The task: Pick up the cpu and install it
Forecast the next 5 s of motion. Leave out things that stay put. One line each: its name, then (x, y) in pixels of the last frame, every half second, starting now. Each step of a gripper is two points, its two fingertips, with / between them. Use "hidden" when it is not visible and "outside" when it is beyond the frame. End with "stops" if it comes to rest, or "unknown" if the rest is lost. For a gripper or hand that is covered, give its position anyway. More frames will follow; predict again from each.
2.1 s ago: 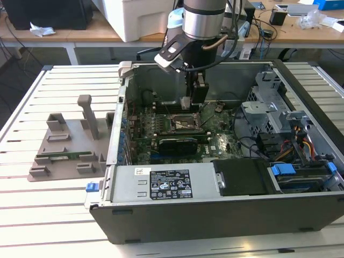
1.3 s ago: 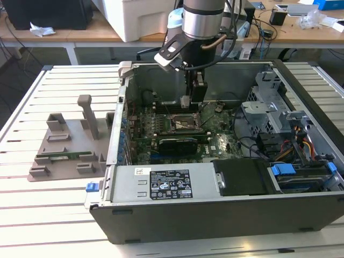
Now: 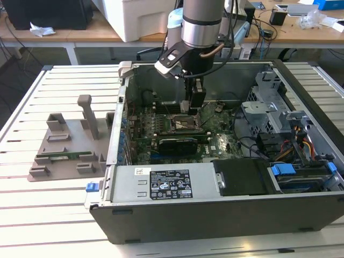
silver CPU chip: (185, 106) (185, 111) (184, 115) (183, 117) (183, 118) (182, 119) stops
gripper: (191, 114)/(189, 103) (191, 117)/(188, 106) (190, 122)/(187, 112) (188, 124)/(186, 113) (187, 124)/(185, 114) (186, 126)/(184, 116) stops

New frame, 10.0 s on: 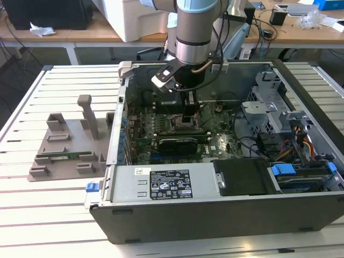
gripper: (186, 122)/(184, 112) (185, 120)/(184, 117) (184, 119)/(184, 119) (184, 122)/(184, 122) (188, 121)/(188, 121) (189, 113)/(189, 113) (190, 106)/(190, 106) (191, 98)/(191, 98) (191, 94)/(191, 93) stops

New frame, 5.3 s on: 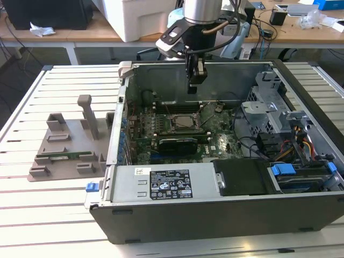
gripper: (191, 93)/(191, 93) (198, 93)/(198, 93) (209, 93)/(209, 93) (217, 93)/(217, 93) (220, 95)/(220, 95) (220, 100)/(220, 100) (220, 104)/(220, 103) (220, 106)/(219, 106) (219, 109)/(219, 109) (217, 111)/(217, 111) (213, 111)/(213, 111)

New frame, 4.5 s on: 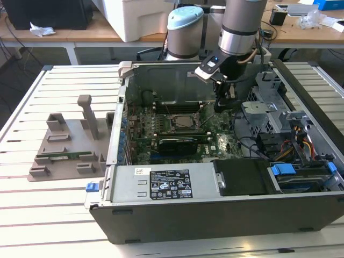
metal CPU socket cover: (206, 114) (203, 114) (201, 114) (198, 113) (196, 113) (191, 116) (185, 120) stops
gripper: (217, 111)/(217, 111) (213, 111)/(213, 111) (209, 111)/(209, 111) (206, 111)/(206, 111) (204, 111)/(204, 111) (202, 111)/(202, 111) (200, 111)/(200, 111) (198, 111)/(198, 111) (195, 112)/(195, 111) (193, 114)/(193, 114) (187, 117)/(187, 117)

